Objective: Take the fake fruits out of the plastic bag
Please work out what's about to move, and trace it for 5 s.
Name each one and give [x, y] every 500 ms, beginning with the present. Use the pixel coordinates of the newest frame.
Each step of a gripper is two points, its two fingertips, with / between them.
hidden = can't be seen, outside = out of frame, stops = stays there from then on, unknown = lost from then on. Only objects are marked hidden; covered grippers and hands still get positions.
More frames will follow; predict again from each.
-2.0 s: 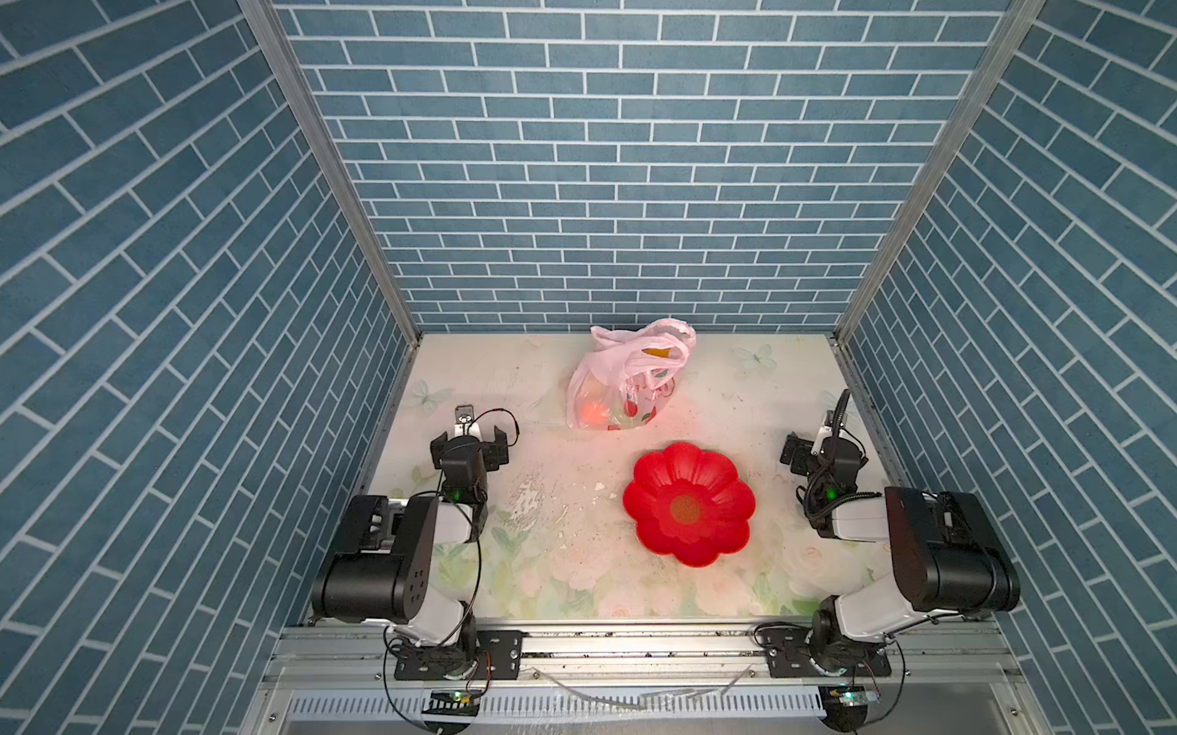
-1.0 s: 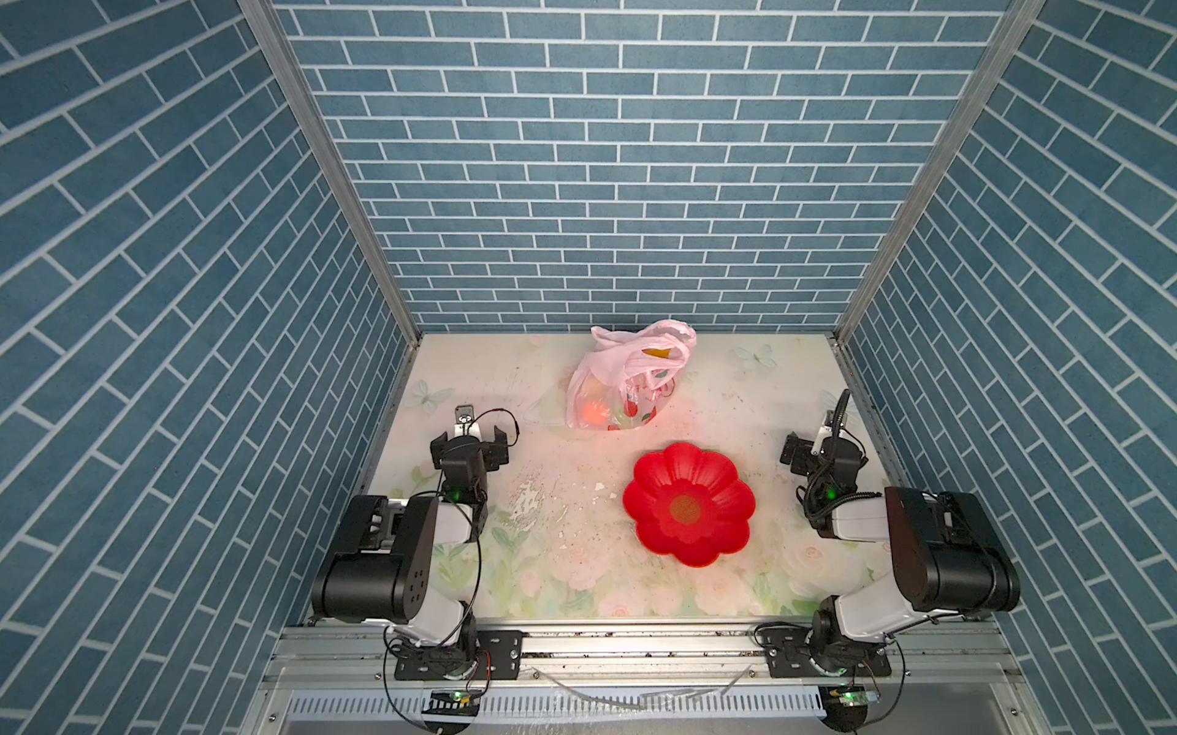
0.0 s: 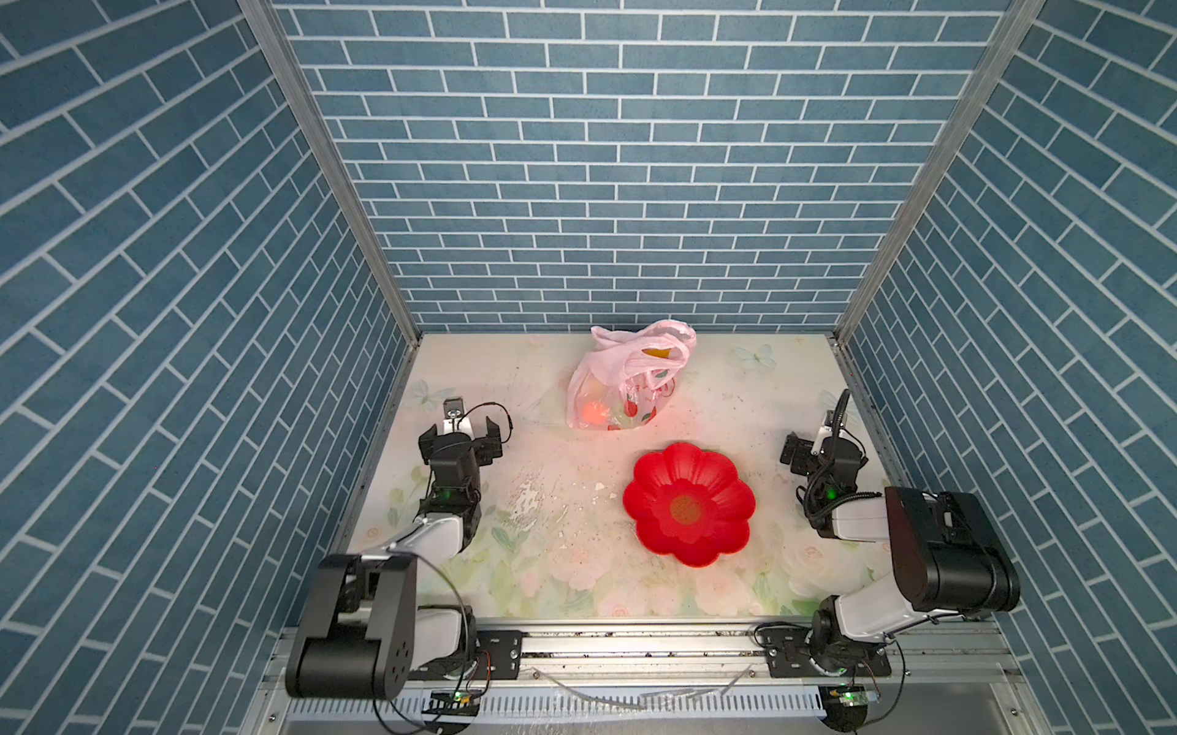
red flower-shaped bowl: [688, 503] [688, 503] [688, 503] [688, 503] [688, 503] [694, 498] [715, 477] [725, 470] stops
robot's left gripper: [438, 426]/[486, 420] [427, 412]/[476, 395] [441, 407]/[490, 391] [493, 422]/[536, 408] [509, 425]/[552, 413] [524, 422]/[566, 410] [570, 399]/[609, 390] [618, 382]/[664, 389] [609, 359]/[644, 392] [612, 355]/[620, 364] [568, 391]/[570, 392]
robot's right gripper: [792, 435]/[837, 445] [824, 406]/[872, 425] [815, 434]/[857, 455] [757, 466]/[780, 476] [734, 493]/[756, 501] [739, 499]/[748, 503] [764, 486]/[765, 487] [772, 491]/[786, 500] [775, 492]/[793, 504] [775, 493]/[794, 505] [747, 455]/[767, 462]

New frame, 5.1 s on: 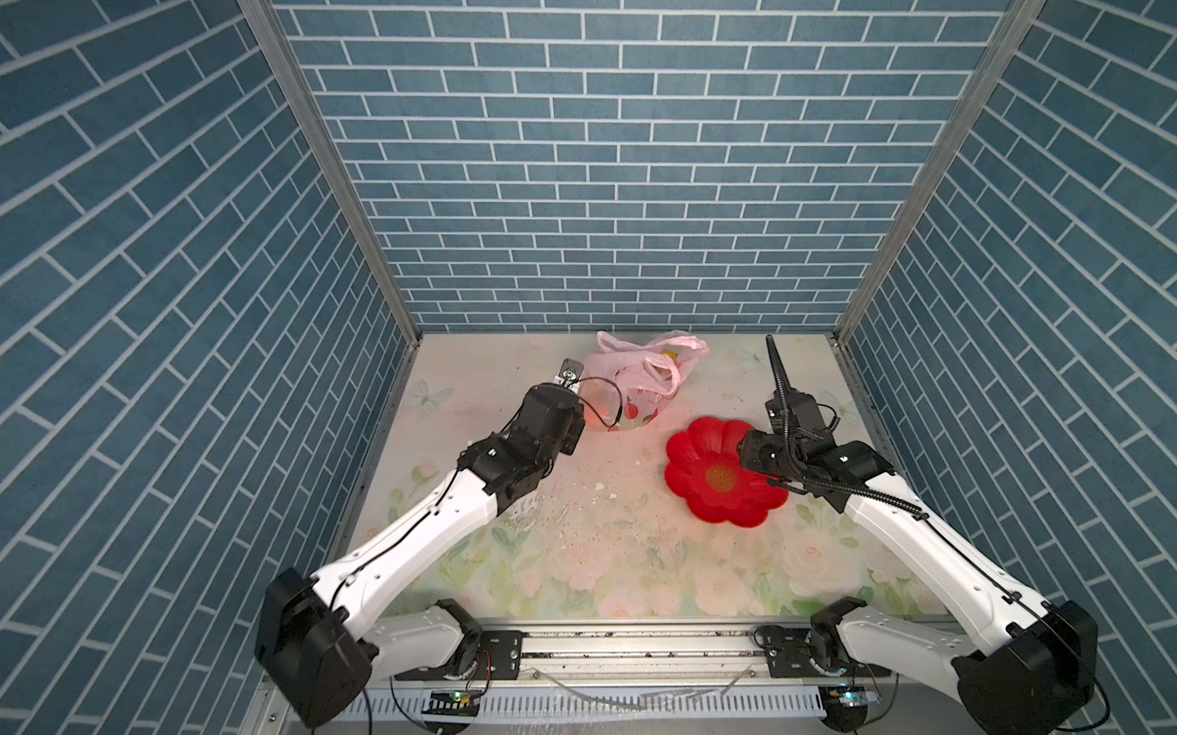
pink plastic bag: [635, 380] [635, 380] [635, 380] [638, 380] [619, 412] [579, 465] [576, 469] [577, 466] [582, 459] stops
red fake apple: hidden hidden hidden hidden [615, 420] [593, 463] stops
yellow fake lemon: hidden hidden hidden hidden [587, 414] [564, 454] stops
yellow fake banana: [653, 360] hidden hidden hidden [625, 394] [597, 441] stops
beige fake fruit: hidden hidden hidden hidden [635, 407] [620, 450] hidden hidden [614, 458] stops
beige fake fruit: hidden hidden hidden hidden [658, 404] [643, 455] [640, 463] hidden [636, 454] hidden hidden
fake orange: [594, 412] hidden hidden hidden hidden [553, 470] [550, 474] [551, 475] [551, 480] stops
robot's left gripper: [558, 402]/[562, 404] [594, 389]/[632, 400] [670, 368]/[700, 378] [656, 376]/[659, 376] [559, 436]/[562, 437] [483, 492]/[487, 491] [486, 495]/[494, 493] [456, 531]/[487, 516] [398, 501]/[444, 478] [539, 419]/[577, 414] [557, 443]/[582, 444]
robot's right gripper: [738, 447]/[759, 452] [724, 427]/[746, 431] [749, 424]/[772, 430] [735, 433]/[756, 438] [658, 424]/[675, 422] [589, 438]/[603, 433] [588, 465]/[602, 458] [582, 463]/[598, 457] [558, 421]/[585, 413] stops

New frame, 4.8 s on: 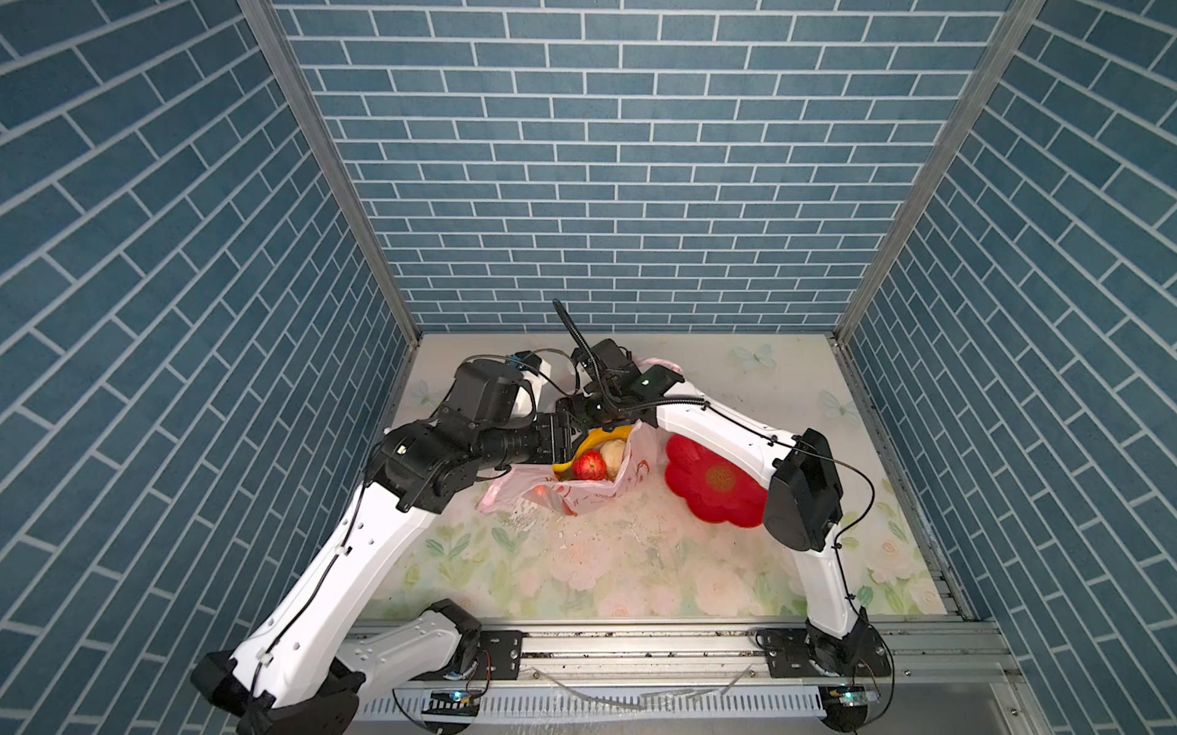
robot's left gripper: [556, 432]/[587, 431] [557, 445]/[577, 446] [569, 429]/[585, 429] [564, 411]/[577, 410] [540, 404]/[556, 401] [544, 399]/[564, 393] [539, 417]/[562, 406] [577, 434]/[591, 424] [582, 439]/[592, 433] [574, 460]/[583, 456] [550, 496]/[561, 492]
robot's right gripper: [554, 421]/[590, 413] [566, 424]/[601, 416] [608, 455]/[635, 448] [619, 510]/[643, 501] [613, 525]/[636, 514] [615, 530]/[639, 518] [602, 477]/[621, 469] [599, 452]/[610, 450] [595, 467]/[601, 466] [611, 454]/[617, 453] [634, 429]/[640, 429]

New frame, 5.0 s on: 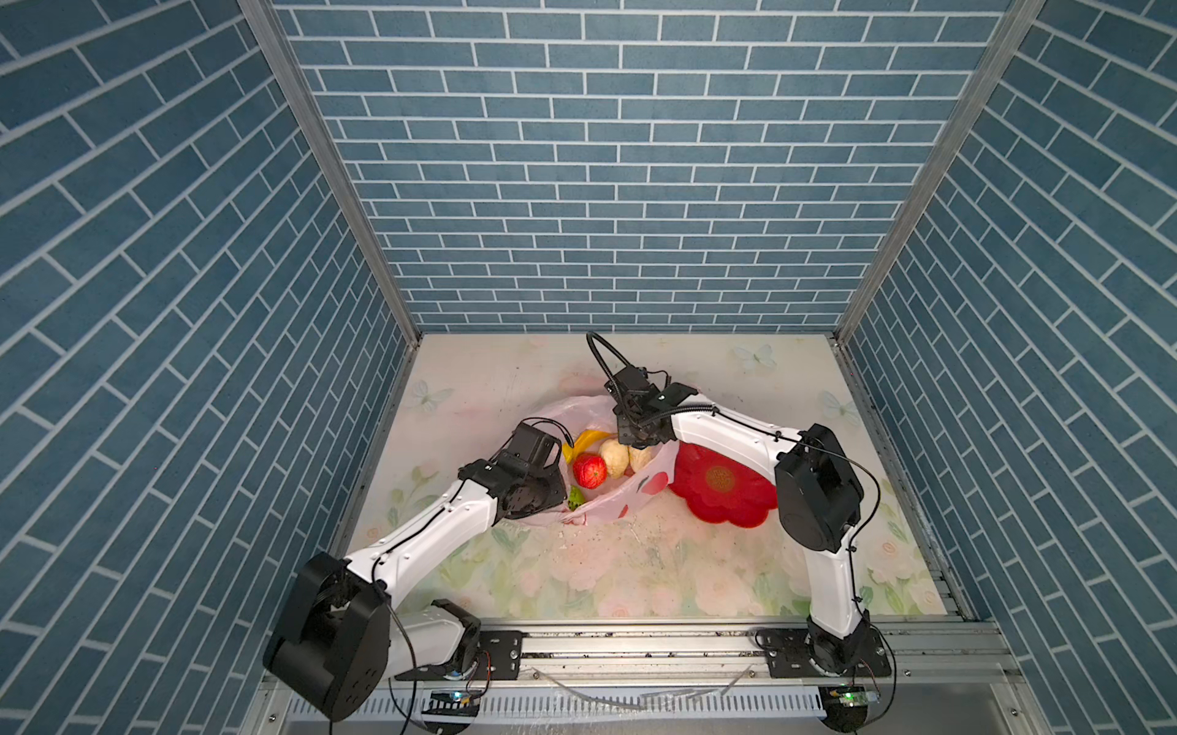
pink plastic bag: [598, 459] [600, 472] [598, 470] [598, 474] [598, 480] [590, 480] [574, 489] stops
red fake apple: [588, 470] [590, 480] [590, 481] [590, 481] [590, 481] [590, 481] [581, 496] stops
green bumpy fake fruit: [572, 494] [565, 503] [566, 503] hidden [566, 503] [565, 507] [548, 511] stops
robot's left gripper: [550, 496]/[561, 492] [532, 532]/[543, 528] [538, 504]/[553, 497] [564, 521]/[578, 516] [565, 543]/[577, 538] [547, 531]/[562, 524] [521, 536]/[536, 527] [528, 539]/[544, 529] [532, 539]/[551, 528] [532, 534]/[554, 522] [528, 528]/[550, 515]
robot's right gripper: [634, 429]/[640, 429] [643, 414]/[649, 415] [628, 426]/[644, 425] [614, 504]/[627, 500] [631, 530]/[644, 527] [606, 495]/[631, 488] [560, 491]/[587, 481] [553, 491]/[588, 476] [561, 493]/[596, 480] [566, 485]/[585, 478] [560, 495]/[588, 484]

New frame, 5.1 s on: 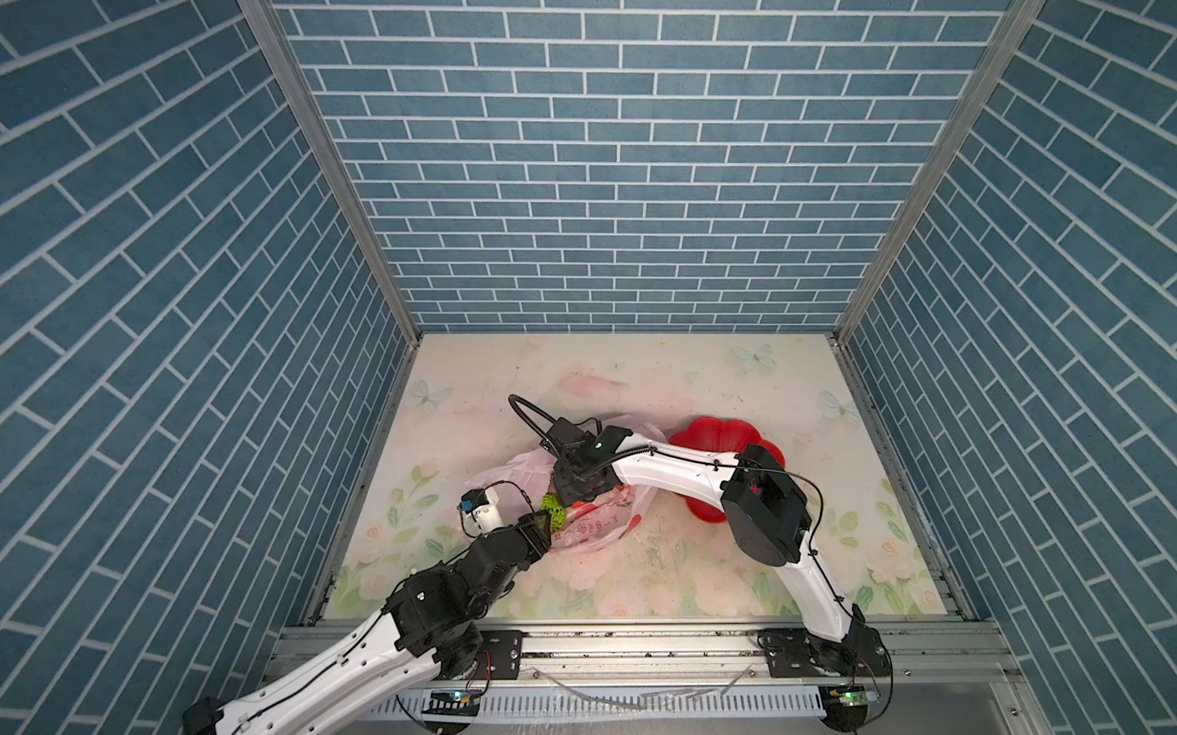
red fake apple: [581, 498] [588, 492] [601, 478] [679, 393] [736, 421] [730, 458] [725, 470] stops
robot's left gripper: [527, 528]/[549, 515] [524, 527]/[550, 511] [524, 505]/[553, 490] [514, 487]/[552, 474] [497, 484]/[537, 468] [504, 484]/[544, 469] [506, 484]/[546, 470] [504, 485]/[543, 470] [499, 487]/[537, 471] [483, 499]/[524, 482] [477, 519]/[516, 501]
robot's right gripper: [562, 495]/[587, 486] [569, 489]/[592, 481] [590, 478]/[613, 468] [668, 393]/[694, 389] [724, 421]/[749, 422] [714, 454]/[738, 456] [710, 469]/[733, 471] [707, 469]/[735, 474] [710, 474]/[746, 480] [694, 418]/[725, 416] [573, 468]/[600, 458]

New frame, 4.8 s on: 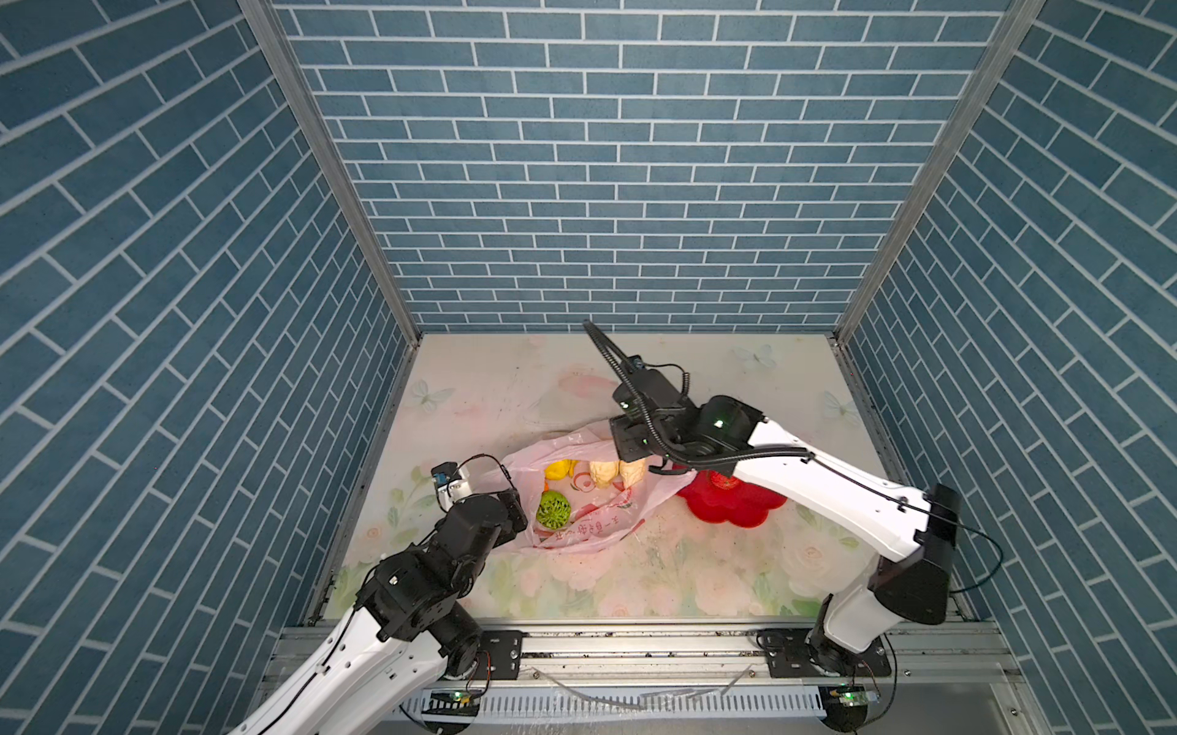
green bumpy fake fruit: [554, 509] [554, 510] [556, 512] [559, 512] [560, 509] [569, 506] [581, 488] hidden hidden [762, 463] [751, 473]
robot's left gripper: [476, 510]/[517, 493] [479, 523]/[519, 505] [481, 527]/[519, 508] [484, 531]/[521, 512] [486, 532]/[523, 513] [488, 531]/[525, 512] [491, 530]/[526, 510] [497, 525]/[532, 506] [508, 507]/[548, 491] [523, 499]/[564, 488] [525, 497]/[566, 487]
robot's right gripper: [612, 431]/[641, 422] [553, 497]/[582, 485] [539, 507]/[570, 495] [536, 509]/[566, 499] [536, 505]/[563, 498] [547, 503]/[573, 496] [556, 483]/[583, 476] [621, 421]/[650, 413] [734, 411]/[765, 413] [747, 452]/[776, 456] [735, 462]/[762, 467]

